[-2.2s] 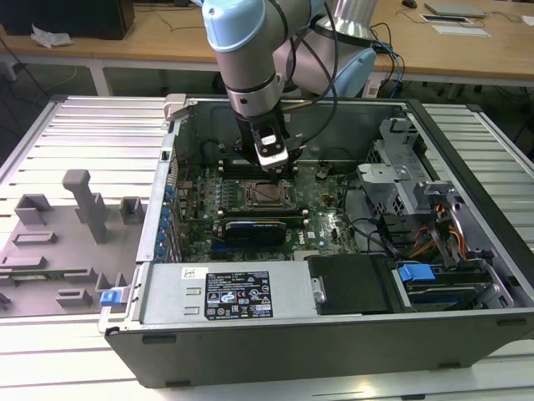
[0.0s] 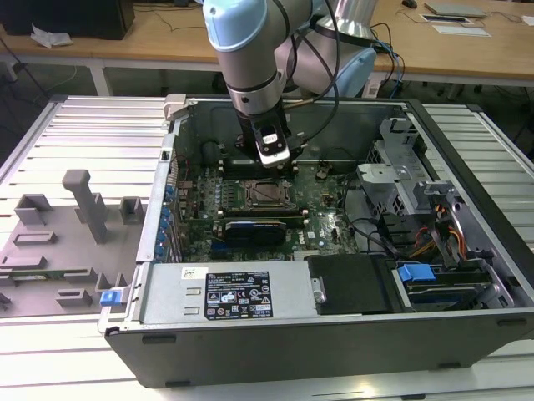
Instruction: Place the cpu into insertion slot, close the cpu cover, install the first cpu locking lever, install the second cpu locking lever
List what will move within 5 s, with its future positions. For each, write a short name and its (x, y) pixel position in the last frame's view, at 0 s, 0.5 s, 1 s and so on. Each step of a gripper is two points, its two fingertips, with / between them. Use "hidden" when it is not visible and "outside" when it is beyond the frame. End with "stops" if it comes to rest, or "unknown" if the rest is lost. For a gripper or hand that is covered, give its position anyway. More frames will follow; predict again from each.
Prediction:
gripper: (277, 175)/(277, 175) (277, 175)/(277, 175) (277, 176)/(277, 176) (277, 178)/(277, 178) (277, 178)/(277, 178) (278, 175)/(277, 175) (278, 172)/(278, 172) (274, 173)/(274, 173) (268, 174)/(268, 174) (268, 177)/(268, 177) (266, 186)/(266, 186)

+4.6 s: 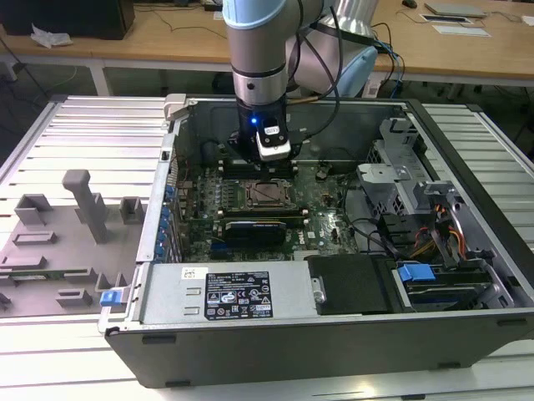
gripper: (268, 178)/(267, 178) (266, 187)/(266, 187) (266, 191)/(266, 190) (267, 190)/(266, 190) (268, 190)/(268, 190) (268, 189)/(268, 189) (269, 182)/(269, 182) stops

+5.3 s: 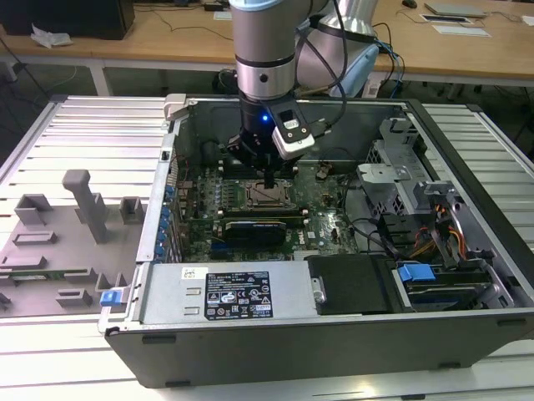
gripper: (270, 182)/(269, 182) (271, 195)/(271, 195) (270, 196)/(270, 196) (269, 195)/(269, 195) (267, 197)/(267, 196) (262, 198)/(262, 198) (257, 200)/(257, 200) (255, 201)/(255, 201) (254, 203)/(254, 203) (253, 205)/(253, 205) (248, 207)/(248, 207)

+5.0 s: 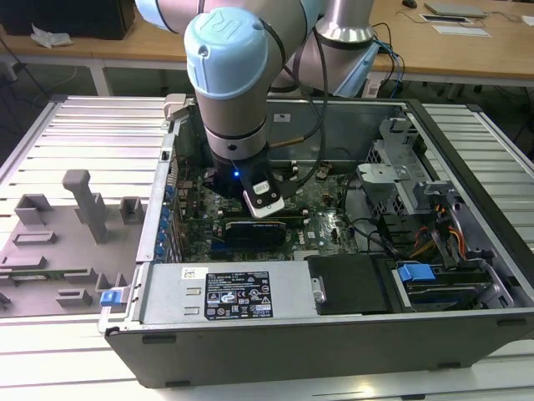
gripper: (248, 207)/(248, 207) (247, 206)/(247, 206) (247, 206)/(246, 206) (245, 206)/(245, 206) (246, 205)/(245, 205) (246, 191)/(246, 191) (252, 195)/(252, 195) (267, 194)/(267, 194) (273, 189)/(273, 189) stops

